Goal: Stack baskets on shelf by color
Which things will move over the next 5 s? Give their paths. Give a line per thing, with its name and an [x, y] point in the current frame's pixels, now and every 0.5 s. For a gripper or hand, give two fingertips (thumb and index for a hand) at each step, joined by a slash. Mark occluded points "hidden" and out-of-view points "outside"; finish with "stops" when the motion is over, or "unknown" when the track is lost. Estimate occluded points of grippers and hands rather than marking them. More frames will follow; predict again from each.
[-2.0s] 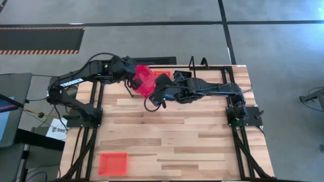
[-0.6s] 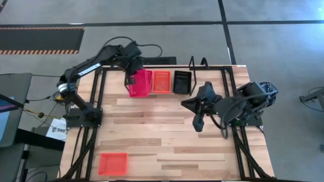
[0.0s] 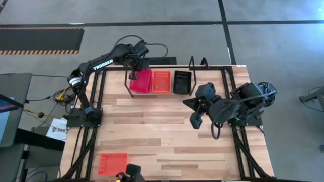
hand on the left: outside [112, 180]/[114, 177] [109, 180]/[114, 174] [116, 177]/[120, 171] [123, 176]/[122, 169] [121, 177]/[122, 172] [120, 179]/[125, 173] [121, 179]/[126, 173] outside outside outside
robot's left gripper: [140, 69]/[140, 69] [141, 68]/[141, 68] [139, 71]/[139, 71] [140, 70]/[140, 70] [141, 70]/[141, 72] [141, 63]/[141, 67] [145, 63]/[145, 63] [145, 64]/[145, 64] [144, 65]/[144, 65] [139, 87]/[139, 87] [138, 98]/[138, 98]
robot's right gripper: [183, 102]/[183, 102] [184, 78]/[184, 78] [177, 80]/[177, 80] [177, 82]/[177, 82] [178, 83]/[178, 83] [177, 84]/[177, 84] [177, 86]/[177, 86] [177, 85]/[177, 85] [176, 86]/[176, 86] [177, 88]/[177, 88] [177, 89]/[177, 89]

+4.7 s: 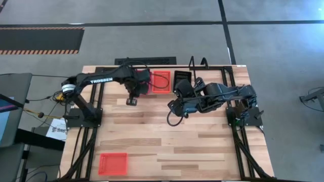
orange plastic basket: [113, 164] [113, 164] [113, 164] [113, 164] [113, 164] [113, 163] [114, 161] [121, 154] [136, 139] [152, 124] [155, 119]
robot's left gripper: [138, 95]/[138, 95] [141, 96]/[141, 96] [145, 93]/[145, 93] [124, 108]/[124, 108] [115, 123]/[116, 124] [115, 145]/[115, 148] [117, 150]/[117, 155] [126, 143]/[126, 144] [152, 119]/[152, 119] [153, 113]/[153, 113] [154, 111]/[154, 111]
robot's right gripper: [177, 88]/[177, 88] [177, 89]/[177, 89] [177, 90]/[177, 90] [177, 91]/[177, 91] [177, 93]/[177, 93] [177, 94]/[177, 94] [177, 95]/[177, 95] [177, 96]/[177, 96] [179, 105]/[179, 105] [177, 117]/[177, 117] [172, 125]/[172, 125]

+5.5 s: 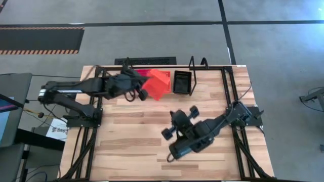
orange plastic basket: [156, 84] [150, 80] [150, 76] [149, 71] [154, 67] [157, 65] [157, 66] [157, 67] [157, 68] [157, 66] [158, 79]
robot's left gripper: [148, 77]/[148, 77] [141, 72]/[141, 72] [137, 68]/[137, 68] [140, 63]/[140, 63] [145, 61]/[145, 61] [148, 60]/[148, 60] [148, 60]/[148, 60] [147, 60]/[147, 60] [149, 62]/[149, 62] [149, 63]/[149, 63] [141, 75]/[143, 81]
robot's right gripper: [170, 111]/[170, 111] [163, 89]/[165, 88] [160, 85]/[162, 83] [165, 77]/[168, 76] [160, 76]/[163, 75] [161, 76]/[164, 75] [159, 78]/[164, 75] [158, 84]/[167, 78] [163, 76]/[172, 72] [167, 69]/[168, 69] [168, 73]/[168, 73]

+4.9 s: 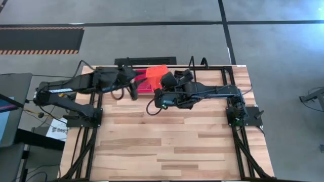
orange plastic basket: [158, 78] [159, 82] [158, 74] [158, 81] [158, 78] [161, 72] [157, 83] [160, 109] [158, 97] [159, 84] [158, 75]
orange plastic basket: hidden [161, 82] [161, 82] [161, 82] [161, 82] [161, 82] [161, 82] [161, 82] hidden [161, 78] [160, 74]
robot's left gripper: [145, 71]/[147, 76] [113, 87]/[116, 92] stops
robot's right gripper: [169, 72]/[169, 72] [167, 75]/[167, 75] [164, 69]/[164, 69] [162, 77]/[163, 77] [165, 73]/[165, 73] [169, 65]/[169, 65] [158, 76]/[158, 76] [168, 112]/[168, 112] [161, 81]/[161, 81] [162, 84]/[162, 84] [165, 69]/[165, 69]

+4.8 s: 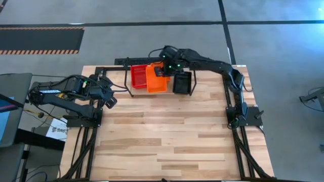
orange plastic basket: [156, 79] [160, 69] [161, 72] [162, 74] [161, 76] stops
robot's right gripper: [162, 76]/[162, 76] [165, 67]/[165, 67] [169, 68]/[169, 68] [166, 70]/[167, 70] [164, 72]/[168, 71] [163, 68]/[167, 67] [158, 74]/[159, 73] [170, 94]/[170, 94] [179, 88]/[179, 88] [179, 76]/[179, 76] [179, 77]/[179, 77]

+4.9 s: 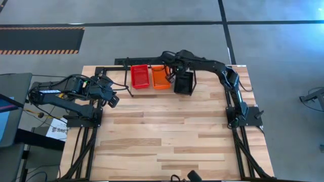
robot's left gripper: [112, 88]/[116, 92] [112, 88]/[116, 92] [112, 88]/[116, 92] [112, 88]/[116, 92] [112, 88]/[116, 92] [112, 88]/[116, 92] [112, 88]/[116, 92] [112, 88]/[116, 92] [113, 88]/[117, 92] [137, 87]/[139, 92] [139, 84]/[139, 84]
robot's right gripper: [178, 74]/[178, 74] [177, 80]/[177, 80] [173, 77]/[173, 77] [178, 73]/[178, 73] [161, 83]/[161, 83] [157, 84]/[157, 84] [154, 87]/[154, 87] [143, 76]/[143, 76] [141, 82]/[141, 82] [152, 65]/[152, 65] [180, 67]/[180, 67]

